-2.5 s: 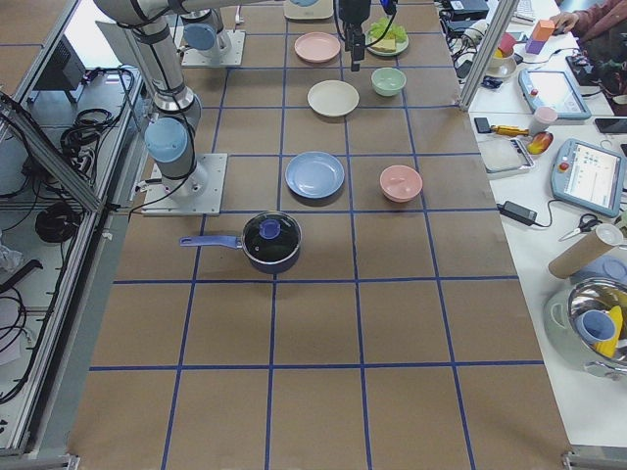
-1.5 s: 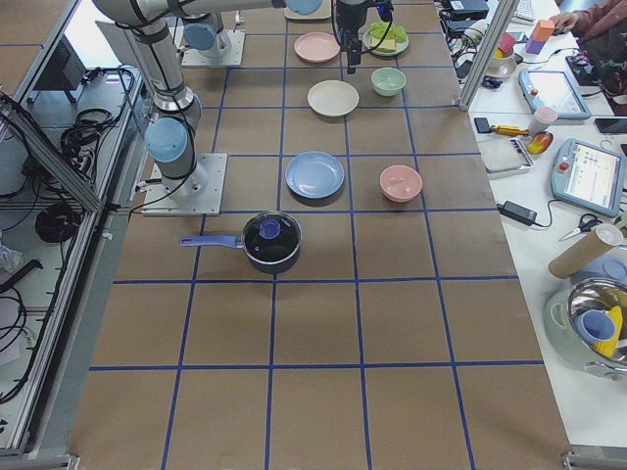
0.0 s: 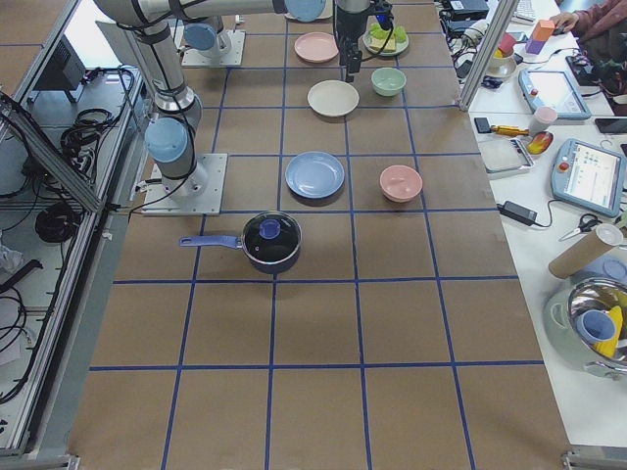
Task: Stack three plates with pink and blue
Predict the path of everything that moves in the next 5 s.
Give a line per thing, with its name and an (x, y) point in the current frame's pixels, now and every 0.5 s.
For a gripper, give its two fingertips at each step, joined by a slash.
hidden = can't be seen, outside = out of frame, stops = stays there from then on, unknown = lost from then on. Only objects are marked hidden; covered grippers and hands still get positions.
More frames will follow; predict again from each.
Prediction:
pink plate: (317, 47) (317, 47) (317, 47) (317, 47) (317, 47) (316, 47) (325, 49) (334, 51) (339, 61) (337, 82) (335, 87)
right gripper: (350, 82)/(349, 77) (349, 114)/(348, 109) (345, 140)/(344, 134) (341, 164)/(340, 158) (337, 186)/(336, 180) (336, 194)/(336, 187) (334, 197)/(334, 190) (332, 201)/(332, 193) stops
left gripper: outside outside outside outside (315, 63)/(315, 58) (314, 63)/(315, 59) (323, 64)/(324, 60) (332, 65)/(332, 61) (335, 74)/(336, 71) (329, 95)/(330, 91) (330, 100)/(329, 95)

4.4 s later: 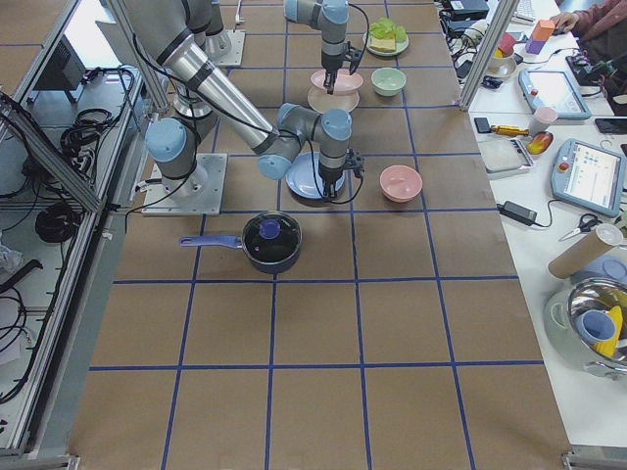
blue plate: (315, 174) (317, 175) (320, 175) (323, 175) (329, 175) (337, 158) (346, 139) (356, 121) (351, 101) (344, 82) (337, 81)
pink plate: (337, 80) (336, 86) (334, 91) stops
right gripper: (329, 202)/(329, 196) (330, 201)/(330, 196) (330, 200)/(330, 196) (332, 200)/(332, 196) (337, 199)/(337, 195) (343, 180)/(343, 176) (350, 160)/(350, 156) (357, 139)/(357, 135) (351, 118)/(351, 114) (343, 97)/(343, 94) (337, 97)/(337, 93)
left gripper: (329, 94)/(330, 90) (330, 99)/(329, 94) (330, 104)/(329, 99) (333, 94)/(331, 88) (345, 42)/(344, 37) outside outside outside outside outside outside

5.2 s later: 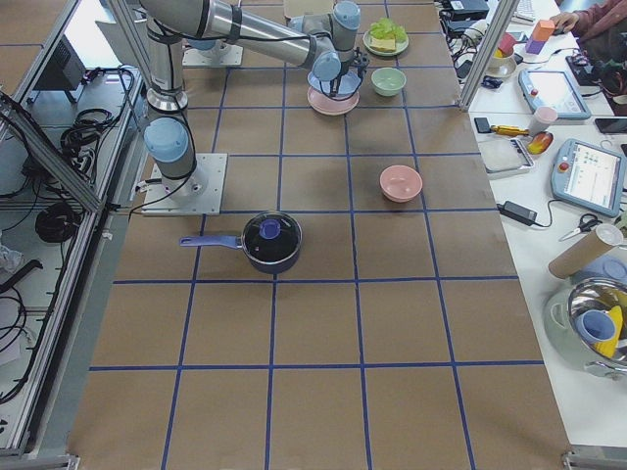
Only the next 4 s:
blue plate: (334, 80) (334, 84) (334, 88) (334, 91) stops
right gripper: (334, 97)/(334, 93) (334, 101)/(334, 97) (334, 104)/(334, 100) (336, 106)/(336, 102) (344, 101)/(344, 97) (353, 97)/(352, 92) (356, 93)/(355, 89) (354, 90)/(353, 86) (352, 88)/(352, 83)

